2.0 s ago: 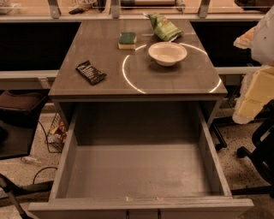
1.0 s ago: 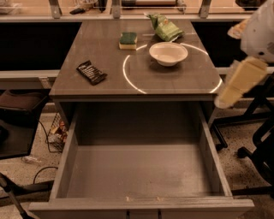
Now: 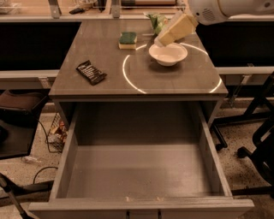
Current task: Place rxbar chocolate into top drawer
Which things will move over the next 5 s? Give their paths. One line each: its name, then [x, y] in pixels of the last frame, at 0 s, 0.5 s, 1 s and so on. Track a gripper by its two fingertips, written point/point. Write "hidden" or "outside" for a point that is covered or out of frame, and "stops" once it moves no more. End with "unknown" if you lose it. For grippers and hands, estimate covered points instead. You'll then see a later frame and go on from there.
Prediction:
robot gripper: [158, 43]/[182, 0] [156, 41]/[179, 0] [150, 41]/[176, 0] [123, 51]/[161, 5] [103, 53]/[142, 15] [90, 60]/[126, 25] [81, 71]/[114, 37] [76, 79]/[107, 46] [71, 83]/[101, 52] [73, 87]/[103, 55] [77, 91]/[105, 61]

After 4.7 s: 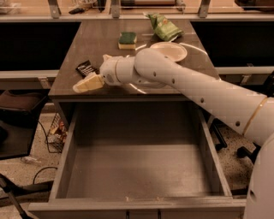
black rxbar chocolate bar: [91, 73] [91, 73] [91, 73] [86, 72] [82, 71] [84, 67] [85, 54] [84, 44] [96, 65] [114, 97] [107, 118]
robot gripper: [75, 89]/[105, 56] [78, 92]/[106, 63] [79, 92]/[102, 67] [84, 85]/[93, 72] [89, 75]/[88, 72] [88, 63]/[88, 60] [85, 40]/[84, 37] [82, 27]/[81, 24] [93, 51]/[92, 47] [111, 84]/[110, 80] [111, 111]/[111, 107]

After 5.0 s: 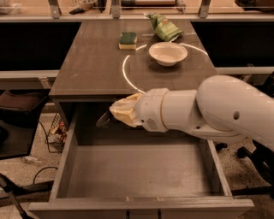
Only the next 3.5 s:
black rxbar chocolate bar: [107, 118] [116, 137] [119, 148] [121, 153] [125, 154] [131, 159] [137, 170] [143, 179]
robot gripper: [111, 111]/[111, 107] [121, 130]/[121, 126] [124, 142]/[125, 138] [125, 147]/[125, 143] [128, 147]/[128, 144] [130, 149]/[131, 143] [126, 153]/[133, 140] [124, 162]/[138, 135]

